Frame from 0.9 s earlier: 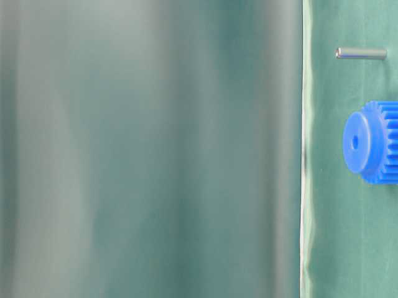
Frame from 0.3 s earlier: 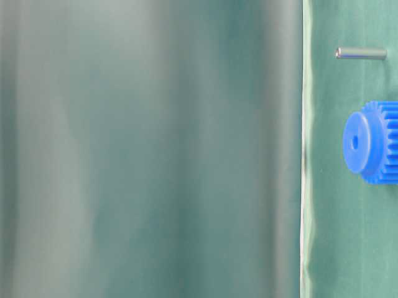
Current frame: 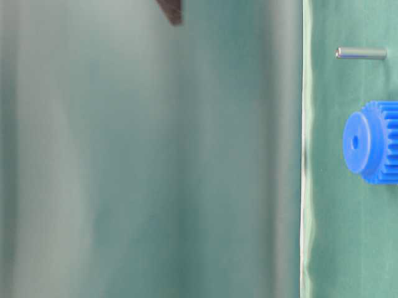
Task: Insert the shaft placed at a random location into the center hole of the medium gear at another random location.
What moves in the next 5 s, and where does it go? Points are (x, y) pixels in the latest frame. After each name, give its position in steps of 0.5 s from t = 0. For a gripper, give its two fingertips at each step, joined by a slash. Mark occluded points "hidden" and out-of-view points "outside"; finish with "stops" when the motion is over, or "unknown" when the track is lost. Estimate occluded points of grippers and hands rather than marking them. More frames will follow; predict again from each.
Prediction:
silver metal shaft: (361, 53) (361, 53) (361, 53) (361, 53) (340, 59) (321, 73) (304, 89) (292, 106) (298, 127) (306, 143) (324, 148)
black robot gripper: (178, 23)/(173, 22) (282, 46)/(270, 45) (338, 60)/(320, 56) (344, 62)/(335, 60) (321, 66)/(315, 65) (301, 81)/(296, 79) (284, 97)/(279, 96) (272, 115)/(267, 113) (276, 137)/(272, 135) (285, 153)/(280, 150) (303, 160)/(299, 157)

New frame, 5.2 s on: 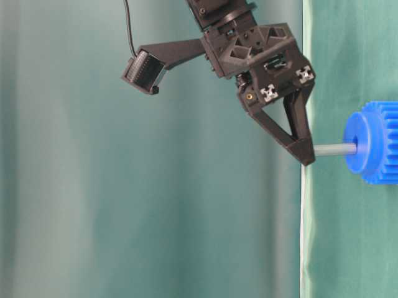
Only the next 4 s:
silver metal shaft: (330, 150) (328, 147) (304, 147) (330, 145) (360, 143) (371, 142) stops
black robot gripper: (310, 162)/(305, 159) (307, 158)/(302, 155) (282, 158)/(278, 155) (310, 156)/(304, 153) (341, 155)/(335, 152) (355, 156)/(343, 150) (359, 158)/(338, 148) (306, 155)/(287, 145) (280, 113)/(266, 108)

